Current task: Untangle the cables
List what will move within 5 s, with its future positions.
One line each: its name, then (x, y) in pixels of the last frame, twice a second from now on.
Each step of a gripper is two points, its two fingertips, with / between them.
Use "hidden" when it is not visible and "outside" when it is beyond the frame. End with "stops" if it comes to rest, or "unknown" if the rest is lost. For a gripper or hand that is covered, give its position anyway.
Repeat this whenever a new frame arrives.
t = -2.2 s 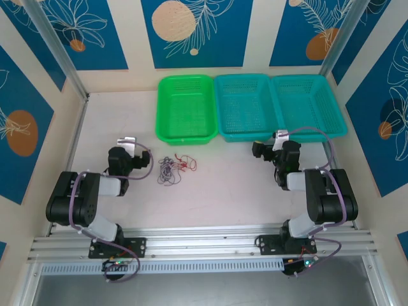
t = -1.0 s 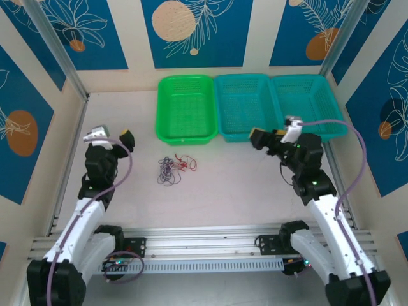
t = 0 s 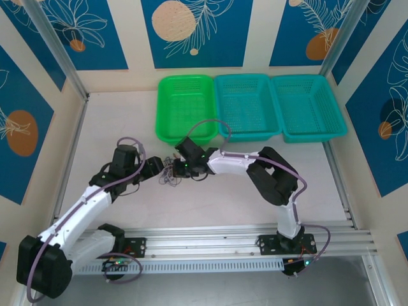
red cable: (186, 163) (186, 166) (186, 166) (197, 165) (214, 164) (217, 164) (224, 165) (235, 169) (235, 169) (232, 169) (227, 169)
purple cable: (169, 173) (176, 181) (177, 182) (191, 181) (214, 181) (215, 182) (224, 183) (245, 185) (245, 186) (241, 189) (235, 192)
thin black cable: (170, 171) (177, 178) (178, 180) (191, 179) (212, 178) (214, 178) (223, 179) (244, 181) (244, 182) (241, 185) (236, 188)
white cable: (174, 170) (179, 175) (180, 177) (192, 176) (212, 175) (215, 175) (223, 176) (237, 178) (237, 178) (233, 180) (228, 181)
white cable: (171, 173) (177, 179) (178, 180) (192, 180) (214, 179) (216, 180) (225, 180) (245, 182) (245, 183) (240, 186) (234, 188)
white cable: (174, 171) (179, 178) (180, 179) (194, 178) (216, 177) (218, 178) (227, 178) (248, 178) (247, 180) (243, 183) (238, 186)
robot's left gripper: (149, 169)/(161, 164) (163, 173)/(172, 167) (160, 177)/(168, 172) (160, 173)/(160, 173) (174, 171)/(181, 171) (195, 172)/(202, 177) (203, 173)/(203, 173) (178, 160)/(178, 160) (206, 170)/(210, 172) (206, 185)/(214, 183) (210, 183)/(217, 177)
robot's right gripper: (175, 173)/(175, 173) (180, 175)/(180, 175) (181, 175)/(181, 175) (192, 178)/(192, 178) (223, 178)/(224, 178) (224, 179)/(224, 179) (225, 177)/(225, 178) (264, 173)/(266, 176) (231, 170)/(247, 172) (240, 178)/(244, 179) (228, 178)/(229, 179)

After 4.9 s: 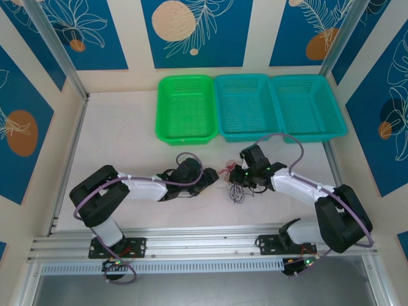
red cable: (229, 169) (226, 170) (232, 170) (245, 168) (269, 170) (279, 174) (301, 176) (265, 163) (262, 164) stops
purple cable: (237, 191) (232, 193) (235, 193) (242, 191) (259, 190) (267, 190) (288, 189) (260, 185) (258, 186) (259, 189) (258, 189)
thin black cable: (238, 187) (234, 189) (236, 190) (243, 189) (262, 189) (270, 191) (291, 190) (262, 183) (259, 184) (261, 187) (260, 187)
white cable: (230, 181) (226, 182) (224, 181) (221, 177) (208, 171) (198, 174) (159, 175) (100, 119) (148, 60) (160, 57) (154, 41)
white cable: (237, 187) (232, 189) (234, 189) (242, 187) (259, 187) (268, 187) (288, 187) (259, 181) (257, 183) (258, 185) (258, 186)
white cable: (240, 185) (235, 187) (238, 187) (245, 185) (263, 185) (272, 186) (292, 186) (263, 180) (261, 181) stops
robot's left gripper: (207, 186)/(217, 178) (213, 180)/(219, 175) (218, 180)/(220, 179) (210, 173)/(210, 173) (158, 155)/(158, 155) (130, 161)/(130, 161) (92, 168)/(92, 168) (101, 107)/(101, 107) (130, 23)/(130, 23) (145, 15)/(145, 15) outside
robot's right gripper: (231, 178)/(232, 179) (225, 180)/(227, 180) (224, 179)/(225, 179) (232, 176)/(233, 176) (268, 178)/(269, 179) (278, 180)/(279, 181) (304, 181)/(304, 183) (265, 168)/(265, 169) (263, 171)/(263, 172) (264, 174)/(264, 175) (262, 175)/(263, 176)

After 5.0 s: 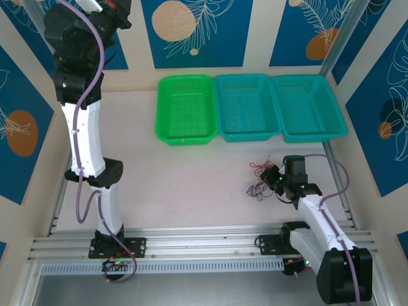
red cable: (262, 167) (261, 168) (260, 168) (259, 168) (258, 167) (233, 159) (226, 153) (224, 149) (231, 153) (250, 168) (262, 175)
purple cable: (258, 189) (257, 189) (256, 189) (256, 189) (255, 189) (238, 183) (231, 176) (228, 173) (233, 176) (246, 187) (256, 188)
thin black cable: (260, 187) (259, 187) (258, 187) (258, 187) (257, 187) (238, 180) (231, 174) (228, 171) (233, 174) (247, 185) (258, 186)
white cable: (154, 41) (169, 41) (173, 56) (183, 90) (185, 104) stops
white cable: (258, 186) (256, 186) (256, 186) (256, 186) (254, 186) (236, 180) (229, 174) (226, 170) (224, 168) (217, 166) (225, 166)
white cable: (262, 184) (261, 184) (260, 184) (260, 184) (259, 183) (243, 178) (237, 172) (235, 169) (238, 171) (248, 181) (258, 185)
robot's left gripper: outside outside outside (177, 52)/(177, 52) (167, 79)/(189, 76) (186, 108)/(203, 117) (205, 166)/(213, 164) (218, 168)/(223, 167) (222, 171)/(222, 171) (190, 152)/(190, 152) (130, 143)/(130, 143)
robot's right gripper: (262, 175)/(263, 176) (261, 175)/(262, 175) (259, 175)/(260, 176) (260, 175)/(261, 176) (259, 174)/(260, 175) (237, 167)/(238, 168) (228, 160)/(228, 160) (227, 157)/(228, 158) (228, 156)/(229, 157) (250, 171)/(252, 173) (285, 178)/(287, 182)

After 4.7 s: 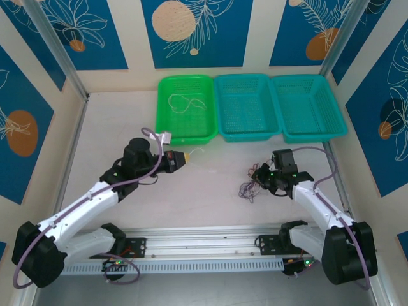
red cable: (255, 171) (267, 178) (249, 176) (238, 178) (238, 180) hidden (218, 159) (219, 158) stops
purple cable: (249, 190) (261, 187) (246, 181) (236, 181) (227, 186) (215, 188) (212, 184) (215, 181) stops
thin black cable: (251, 187) (263, 184) (247, 175) (236, 175) (227, 181) (215, 184) (213, 180) (217, 177) stops
white cable: (215, 165) (231, 167) (231, 170) (229, 173) (218, 169) (205, 168) (183, 155) (168, 127) (171, 113) (179, 120) (179, 117)
white cable: (251, 184) (263, 185) (251, 180) (243, 180) (233, 184) (220, 185) (217, 180) (220, 175) stops
robot's left gripper: (187, 156)/(187, 156) (128, 143)/(128, 143) (193, 164)/(201, 182) (215, 166)/(221, 188) (223, 167)/(223, 167) (198, 151)/(198, 151) (196, 151)/(196, 151) (118, 108)/(118, 108) (157, 79)/(157, 79) (161, 85)/(183, 91) (183, 139)/(200, 148)
robot's right gripper: (254, 176)/(255, 178) (283, 180)/(283, 181) (249, 164)/(249, 164) (235, 166)/(236, 166) (237, 165)/(242, 167) (246, 174)/(255, 178) (201, 168)/(215, 167) (239, 167)/(248, 171) (232, 162)/(246, 167) (239, 170)/(253, 176) (228, 181)/(236, 183)

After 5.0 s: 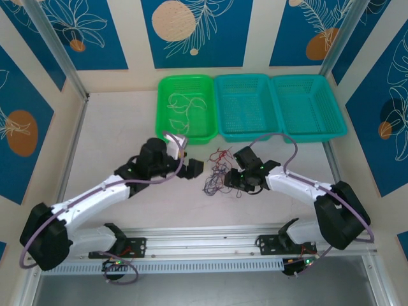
purple cable: (216, 180) (215, 181) (211, 180) (202, 177) (189, 174) (183, 175) (183, 175) (182, 175) (182, 175) (183, 176) (189, 177)
thin black cable: (218, 176) (217, 177) (211, 175) (198, 173) (182, 170) (177, 171) (176, 171) (175, 171) (175, 172) (173, 174) (169, 175)
white cable: (221, 174) (219, 175) (222, 168) (233, 128) (245, 79) (232, 93) (205, 114) (195, 122) (196, 119) stops
robot's left gripper: (186, 153)/(203, 162) (189, 171)/(206, 177) (204, 179)/(206, 179) (189, 177)/(189, 177) (155, 181)/(161, 180) (148, 162)/(167, 163) (145, 170)/(164, 171) (148, 179)/(166, 176) (149, 171)/(166, 167) (166, 163)/(167, 163) (168, 166)/(168, 166)
robot's right gripper: (227, 182)/(235, 184) (225, 181)/(226, 181) (218, 170)/(218, 170) (258, 118)/(258, 119) (275, 66)/(275, 66) (233, 54)/(233, 54) (194, 89)/(195, 89) (199, 111)/(212, 114) (194, 168)/(207, 167) (184, 172)/(197, 172) (191, 172)/(193, 173)

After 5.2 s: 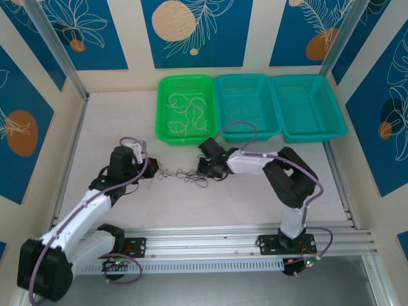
purple cable: (193, 177) (215, 180) (212, 187) (216, 192) (235, 194) (248, 199) (253, 201) stops
thin black cable: (168, 175) (165, 180) (162, 181) (161, 175) (157, 170) (135, 173) (154, 137) (196, 89) (231, 85) (237, 99) (245, 111)
robot's left gripper: (157, 163)/(157, 163) (129, 173)/(129, 173) (139, 163)/(139, 163) (140, 157)/(140, 157) (113, 161)/(113, 161) (98, 152)/(98, 152) (133, 109)/(133, 109) (190, 43)/(190, 43) (234, 48)/(234, 48) (248, 66)/(248, 66) (245, 84)/(260, 86)
robot's right gripper: (202, 171)/(203, 171) (252, 176)/(252, 176) (216, 169)/(229, 169) (178, 186)/(188, 179) (228, 175)/(228, 175) (253, 179)/(253, 179) (247, 179)/(247, 179) (247, 180)/(247, 180) (251, 181)/(251, 181) stops

